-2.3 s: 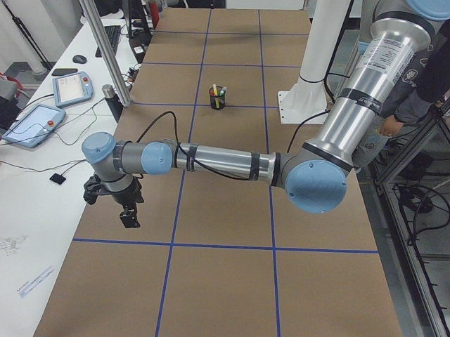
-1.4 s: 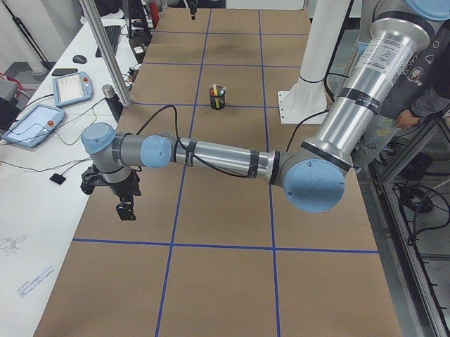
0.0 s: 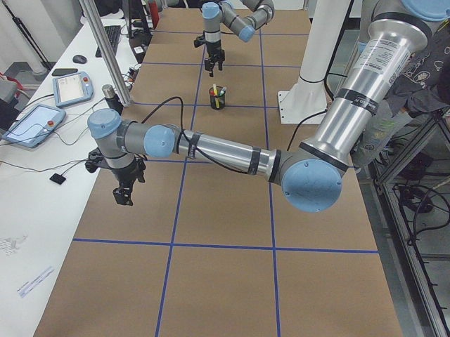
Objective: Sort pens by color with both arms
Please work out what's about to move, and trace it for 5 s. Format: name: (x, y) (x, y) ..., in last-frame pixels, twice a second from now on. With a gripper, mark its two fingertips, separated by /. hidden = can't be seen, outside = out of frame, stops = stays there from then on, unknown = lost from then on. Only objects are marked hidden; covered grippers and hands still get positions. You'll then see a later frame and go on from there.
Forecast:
robot's left gripper: (131, 204)/(142, 184) (130, 203)/(142, 182) (130, 203)/(142, 182) (130, 204)/(142, 183) (131, 204)/(142, 184) (133, 191)/(141, 170) (151, 162)/(154, 143) (179, 129)/(179, 113) (196, 115)/(194, 98) (200, 109)/(197, 93) (199, 107)/(197, 91)
robot's right gripper: (212, 78)/(220, 72) (222, 84)/(229, 78) (226, 89)/(232, 83) (225, 91)/(231, 86) (223, 93)/(228, 88) (221, 92)/(226, 87) (221, 91)/(224, 87) (223, 92)/(225, 89) (224, 92)/(226, 89) (224, 91)/(226, 90) (220, 85)/(222, 84)

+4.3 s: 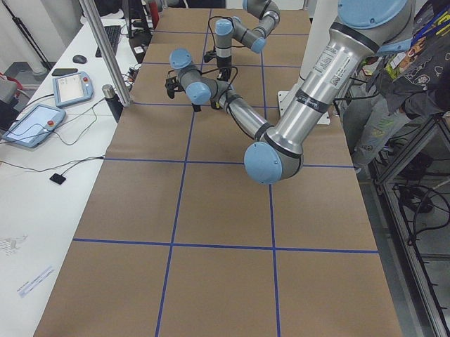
blue pen: hidden hidden (214, 79) hidden hidden hidden (182, 66) (180, 78) (182, 83) stops
robot's left gripper: (199, 111)/(197, 95) (200, 107)/(197, 91) (199, 104)/(197, 88) (202, 96)/(201, 82) (205, 95)/(203, 82) (207, 96)/(205, 84) (208, 96)/(207, 88) (209, 95)/(208, 88) (208, 94)/(207, 89) (207, 91)/(206, 88) (207, 86)/(207, 83)
robot's right gripper: (224, 91)/(226, 90) (222, 89)/(224, 87) (218, 79)/(219, 78) (220, 74)/(221, 73) (217, 66)/(219, 65) (202, 51)/(203, 51) (189, 66)/(189, 65) (189, 76)/(189, 75) (189, 78)/(189, 77) (186, 75)/(188, 70) (181, 62)/(185, 58)

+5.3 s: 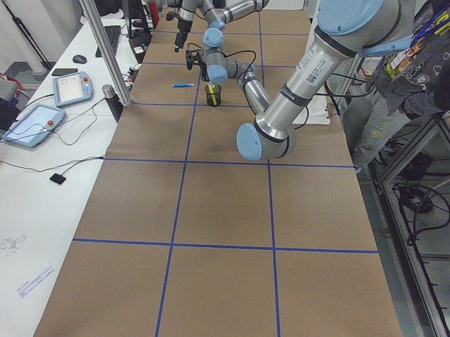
white marker with red cap: hidden hidden (180, 67) (179, 70) (180, 75) (184, 83) (189, 92) stops
robot's left gripper: (203, 79)/(202, 76) (186, 68)/(186, 65) (180, 65)/(179, 61) (184, 68)/(184, 65) (182, 71)/(182, 68) (180, 68)/(180, 65) (182, 66)/(180, 54) (185, 58)/(185, 44) (191, 81)/(191, 67) (190, 109)/(191, 94) (184, 144)/(187, 128)
robot's right gripper: (176, 53)/(181, 50) (174, 43)/(178, 39) (176, 41)/(182, 35) (177, 42)/(183, 36) (178, 43)/(183, 37) (178, 43)/(183, 37) (178, 44)/(183, 38) (178, 47)/(184, 41) (180, 60)/(185, 54) (198, 74)/(200, 68) (210, 83)/(216, 76)

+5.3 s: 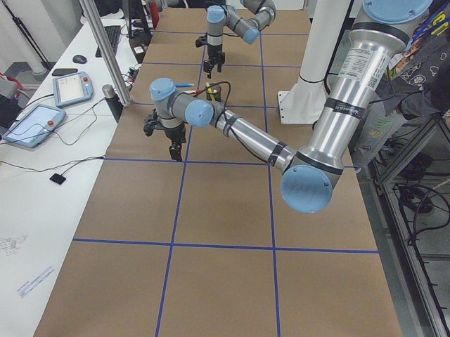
green highlighter: (214, 95) (214, 95) (214, 95) (214, 95) (214, 95) (214, 95) (214, 93) (214, 91) (212, 83) (199, 75) (186, 67)
robot's left gripper: (180, 161)/(184, 144) (175, 178)/(180, 160) (170, 191)/(176, 172) (169, 192)/(175, 173) (168, 191)/(175, 172) (164, 189)/(170, 169) (154, 188)/(161, 169) (147, 182)/(153, 163) (141, 166)/(147, 148) (140, 162)/(146, 144) (141, 162)/(146, 144)
robot's right gripper: (210, 79)/(219, 74) (201, 82)/(212, 77) (206, 88)/(216, 83) (211, 91)/(220, 86) (216, 93)/(223, 90) (217, 94)/(223, 91) (219, 93)/(221, 91) (217, 89)/(220, 88) (215, 80)/(218, 79) (214, 66)/(216, 66) (197, 60)/(199, 59)

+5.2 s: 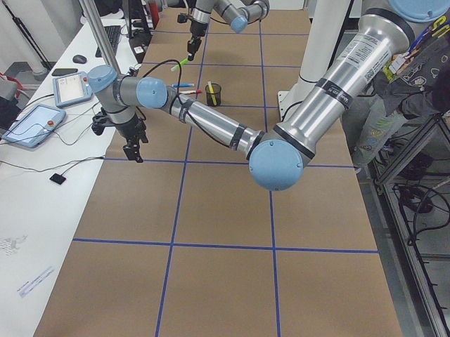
green highlighter: (181, 64) (173, 75) (174, 87) (182, 97) stops
robot's left gripper: (141, 162)/(146, 144) (141, 163)/(146, 145) (148, 151)/(149, 134) (169, 130)/(163, 116) (187, 114)/(176, 102) (198, 100)/(184, 91) (204, 92)/(189, 85) (209, 85)/(194, 80) (215, 85)/(202, 81) (217, 85)/(206, 82) (215, 84)/(206, 82)
robot's right gripper: (190, 62)/(191, 62) (179, 76)/(180, 75) (180, 81)/(181, 81) (181, 82)/(183, 81) (175, 71)/(182, 68) (175, 57)/(180, 53) (185, 43)/(188, 36) (193, 34)/(193, 26) (195, 33)/(195, 25) stops

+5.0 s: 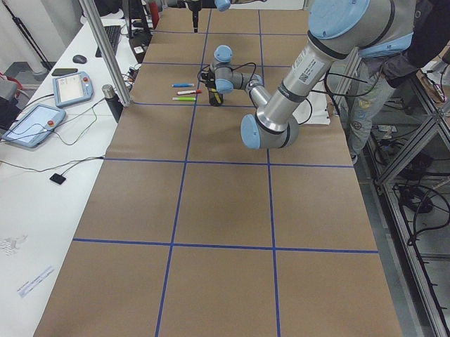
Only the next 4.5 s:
robot's left gripper: (215, 84)/(207, 82) (212, 83)/(209, 83) (211, 83)/(210, 82) (216, 83)/(205, 80) (220, 85)/(208, 81) (223, 79)/(213, 72) (218, 72)/(210, 60) (208, 74)/(205, 64) (211, 82)/(209, 73) (213, 86)/(212, 78)

